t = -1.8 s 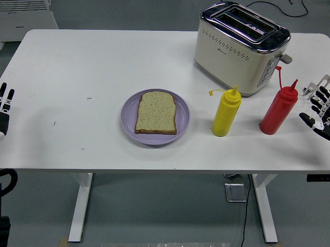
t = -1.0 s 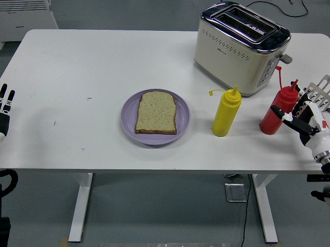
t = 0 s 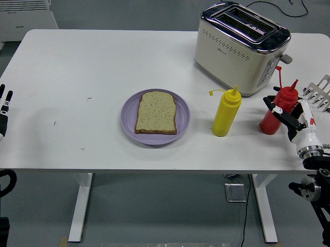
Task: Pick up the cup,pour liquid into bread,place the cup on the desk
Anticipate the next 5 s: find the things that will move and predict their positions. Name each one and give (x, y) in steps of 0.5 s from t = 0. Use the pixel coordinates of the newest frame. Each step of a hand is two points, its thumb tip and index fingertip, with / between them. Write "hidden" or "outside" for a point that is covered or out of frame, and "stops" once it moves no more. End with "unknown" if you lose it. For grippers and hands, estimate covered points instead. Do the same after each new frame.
red squeeze bottle: (279, 110) (288, 112) (293, 109) (305, 89) (293, 53) (263, 21) (228, 25) (213, 37) (216, 27) (231, 4) (302, 3)
right robot hand: (265, 99)/(274, 88) (268, 98)/(279, 100) (275, 94)/(284, 96) (285, 74)/(294, 77) (268, 45)/(279, 44) (238, 27)/(245, 20) (215, 39)/(213, 19) (207, 50)/(200, 23) (210, 43)/(205, 13) (225, 20)/(223, 0) (267, 1)/(278, 0)

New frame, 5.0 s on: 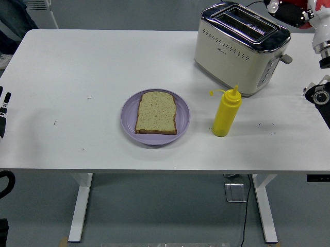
red squeeze bottle: (302, 3) (323, 39) (328, 77) (323, 89) (311, 89) (297, 98) (287, 105) (282, 106) (284, 107) (285, 109) (286, 110)
right robot hand: (267, 1)/(278, 0) (307, 19)/(317, 15) outside (311, 65)/(319, 67) (299, 70)/(307, 71) (281, 80)/(289, 82) (272, 88)/(279, 89) (267, 89)/(274, 91) (267, 90)/(275, 93) (268, 92)/(275, 90) (271, 91)/(283, 80)

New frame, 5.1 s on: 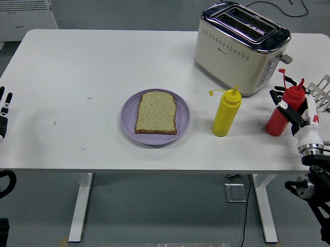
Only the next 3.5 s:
right robot hand: (271, 91)/(285, 78) (288, 84)/(308, 68) (311, 72)/(324, 60) outside outside outside (329, 76)/(329, 64) (329, 77)/(329, 65)

